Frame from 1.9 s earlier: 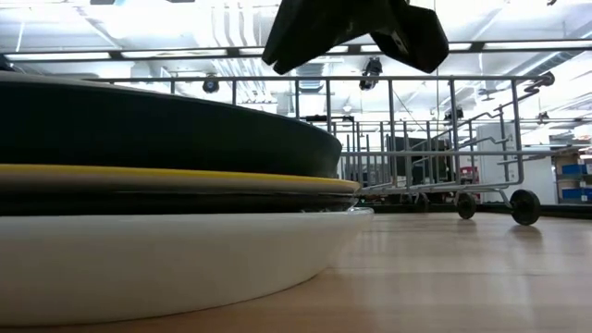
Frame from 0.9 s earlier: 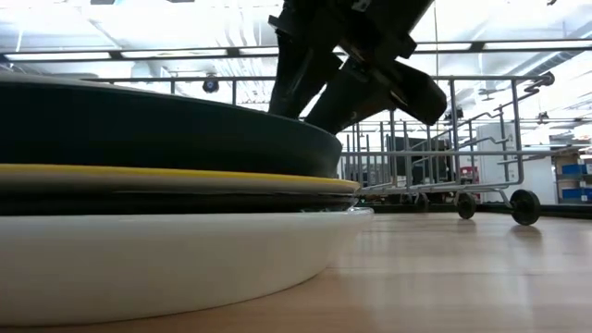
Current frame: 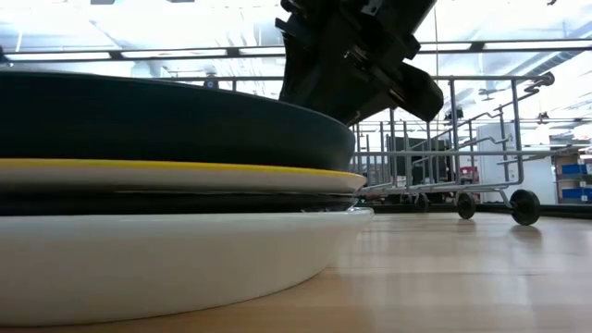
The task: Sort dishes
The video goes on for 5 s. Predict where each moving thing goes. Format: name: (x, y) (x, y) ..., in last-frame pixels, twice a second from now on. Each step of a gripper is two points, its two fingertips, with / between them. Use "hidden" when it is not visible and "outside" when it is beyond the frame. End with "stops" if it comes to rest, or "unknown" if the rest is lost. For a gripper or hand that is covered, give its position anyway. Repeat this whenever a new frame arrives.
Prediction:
white shallow plate: hidden (153, 107) (153, 107) (153, 107) (162, 74) (166, 69) (158, 71) (152, 72) (146, 75) (141, 82) (141, 90)
dark green plate: (159, 124) (161, 125) (162, 125) (162, 125) (161, 93) (166, 94) (158, 97) (152, 100) (146, 106) (140, 115) (141, 122)
robot's left gripper: (52, 138)/(33, 147) (53, 142)/(34, 151) (52, 142)/(34, 150) (52, 142)/(33, 151) (51, 142)/(32, 150) (32, 128)/(4, 137) (19, 147)/outside (17, 151)/outside outside (1, 150)/outside (7, 149)/outside
robot's right gripper: (276, 144)/(292, 151) (266, 145)/(283, 153) (265, 133)/(275, 139) (281, 148)/(304, 157) (268, 165)/(297, 174) (250, 155)/(273, 164) (257, 141)/(274, 150) (251, 147)/(279, 162) (253, 150)/(272, 159) (260, 155)/(260, 155) (257, 139)/(257, 139)

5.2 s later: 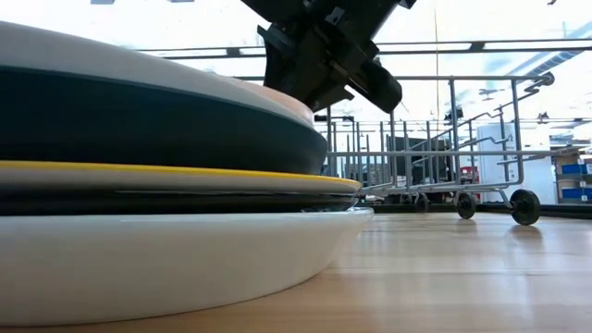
peach plate: (162, 108) (165, 96) hidden hidden hidden hidden hidden hidden hidden hidden hidden
white shallow plate: (141, 93) (142, 95) (144, 96) (144, 96) (144, 96) (144, 95) (147, 88) (150, 84) (155, 82) (170, 84) (184, 86)
dark green plate: (142, 125) (142, 127) (144, 127) (144, 128) (144, 128) (144, 128) (145, 124) (145, 123) (146, 122) (149, 120) (152, 118)
robot's left gripper: (7, 149)/outside (7, 149)/outside (9, 146)/outside (1, 151)/outside outside (12, 81)/outside outside outside (10, 132)/outside (17, 123)/outside (20, 104)/outside
robot's right gripper: (257, 134)/(257, 134) (261, 124)/(261, 124) (266, 129)/(266, 129) (272, 133)/(272, 133) (273, 131)/(277, 134) (281, 152)/(300, 160) (284, 151)/(299, 157) (281, 138)/(305, 150) (287, 154)/(297, 158) (292, 141)/(293, 141) (275, 101)/(275, 101)

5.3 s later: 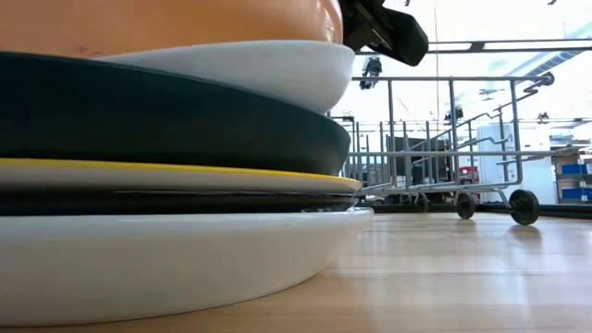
peach plate: (157, 26) (157, 35) (157, 44) (158, 50) (158, 55) (159, 60) (162, 76) (171, 96) (180, 100) (178, 97) (176, 95)
white shallow plate: (192, 88) (193, 98) (194, 109) (193, 113) (192, 115) (191, 117) (191, 116) (187, 117) (185, 117) (188, 116) (192, 116)
robot's left gripper: (22, 91)/outside outside outside outside (27, 109)/(22, 90) outside (30, 76)/(13, 40) (46, 52)/(27, 12) (67, 62)/(52, 26) (52, 21)/outside (38, 63)/(19, 26)
robot's right gripper: (282, 90)/(282, 90) (284, 93)/(284, 93) (286, 97)/(286, 97) (285, 90)/(285, 90) (284, 89)/(284, 89) (284, 85)/(284, 85) (280, 68)/(280, 68) (276, 74)/(276, 74) (274, 71)/(274, 71) stops

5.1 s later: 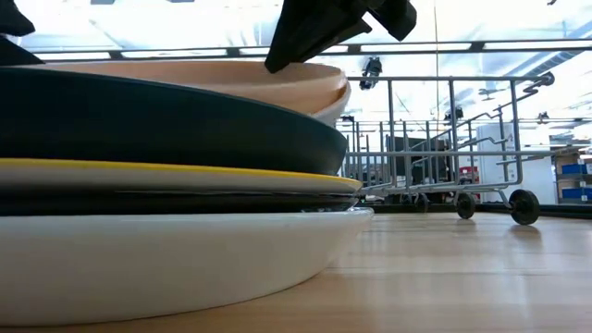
peach plate: (176, 94) (178, 89) (166, 81) (164, 80) (174, 87) (169, 88) (155, 72) (134, 37) (89, 15) (63, 6) (54, 2)
white shallow plate: (192, 116) (194, 110) (186, 103) (182, 100) (177, 101) (146, 105) stops
dark green plate: (153, 121) (153, 121) (152, 121) (151, 122) (149, 122) (142, 121) stops
robot's left gripper: (46, 69)/(28, 33) (62, 81)/(51, 52) (76, 65)/(63, 37) (82, 80)/(81, 77) (83, 82)/(83, 82) (83, 86)/(83, 86) (92, 86)/(92, 86) (97, 74)/(97, 74) (110, 54)/(110, 54) outside outside
robot's right gripper: (274, 66)/(274, 66) (273, 56)/(273, 56) (272, 46)/(272, 46) (271, 54)/(272, 54) (264, 59)/(274, 63) (262, 59)/(284, 71) (260, 44)/(289, 64) (267, 17)/(299, 42) outside outside outside

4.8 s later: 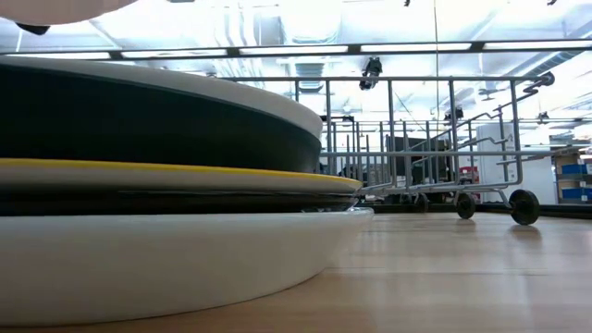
peach plate: (51, 2) (57, 2) (99, 4) (144, 6) (154, 4) (225, 6) (297, 7) (334, 36) (353, 71) (376, 92) (381, 103)
robot's left gripper: outside outside outside outside outside outside outside outside (80, 11)/(48, 1) (79, 27)/(48, 25) (82, 33)/(54, 35)
robot's right gripper: outside outside outside outside outside outside outside (353, 26)/(356, 27) (366, 60)/(369, 60) (388, 76)/(391, 76) (397, 96)/(399, 95)

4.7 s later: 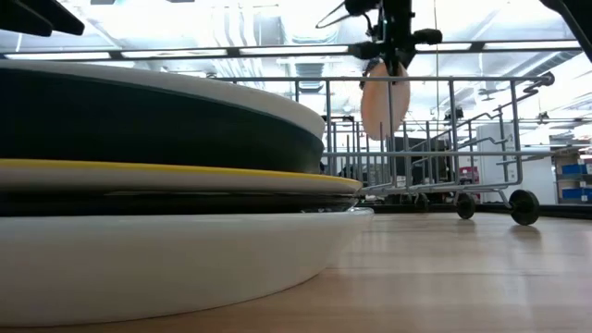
peach plate: (385, 99) (379, 106) (374, 113) (371, 107) (368, 101) (365, 94) (327, 103) (324, 101) (325, 101) (339, 114) (354, 128)
robot's left gripper: (81, 30)/(50, 30) (82, 34)/(54, 35) (84, 30)/(58, 31) (85, 30)/(58, 31) (84, 31)/(59, 30) (108, 30)/(93, 33) (155, 44)/(156, 52) (158, 20)/(167, 26) (159, 16)/(171, 25) (161, 22)/(173, 32) (161, 23)/(173, 33)
robot's right gripper: (395, 85)/(398, 84) (389, 95)/(392, 94) (383, 98)/(386, 98) (381, 101)/(383, 101) (388, 76)/(391, 76) (374, 79)/(376, 79) (334, 91)/(335, 92) (335, 93)/(335, 93) (336, 89)/(337, 89) (348, 104)/(349, 105) (359, 112)/(359, 112)

